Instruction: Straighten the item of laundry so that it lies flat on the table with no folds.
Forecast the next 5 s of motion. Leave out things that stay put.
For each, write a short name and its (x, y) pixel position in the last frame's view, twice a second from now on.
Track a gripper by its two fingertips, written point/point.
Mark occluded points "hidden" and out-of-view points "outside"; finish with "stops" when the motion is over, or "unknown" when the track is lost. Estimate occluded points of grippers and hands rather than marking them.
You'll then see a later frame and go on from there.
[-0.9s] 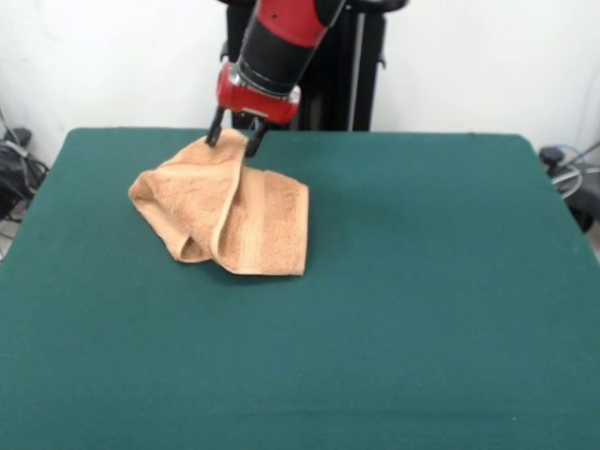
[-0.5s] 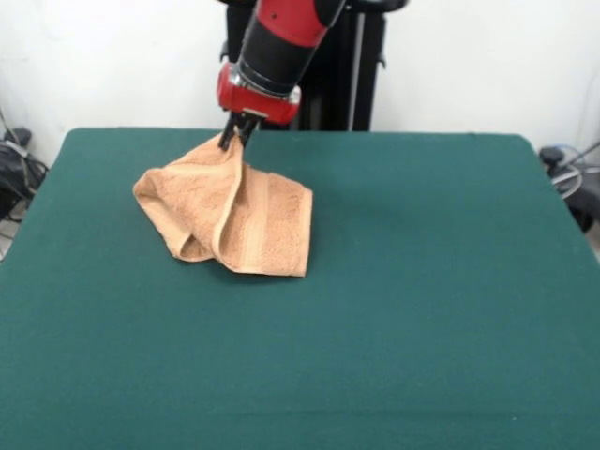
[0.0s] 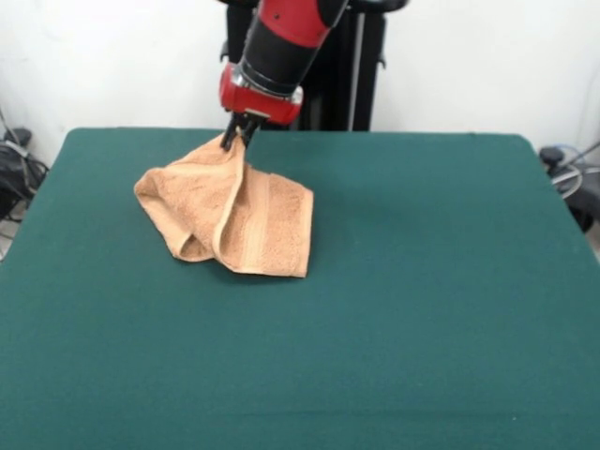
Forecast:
peach towel: (229, 208) (236, 207) (247, 203) (253, 200) (254, 200) (259, 198) (265, 197) (269, 199) (273, 200) (277, 200) (281, 199)
gripper: (234, 150)/(233, 150) (249, 148)/(249, 148) (278, 138)/(278, 138) (281, 138)/(281, 138) (281, 142)/(281, 142) (293, 138)/(293, 138) (300, 132)/(300, 132) (306, 135)/(306, 135) (314, 134)/(314, 134) (313, 128)/(313, 128) (314, 125)/(314, 124)

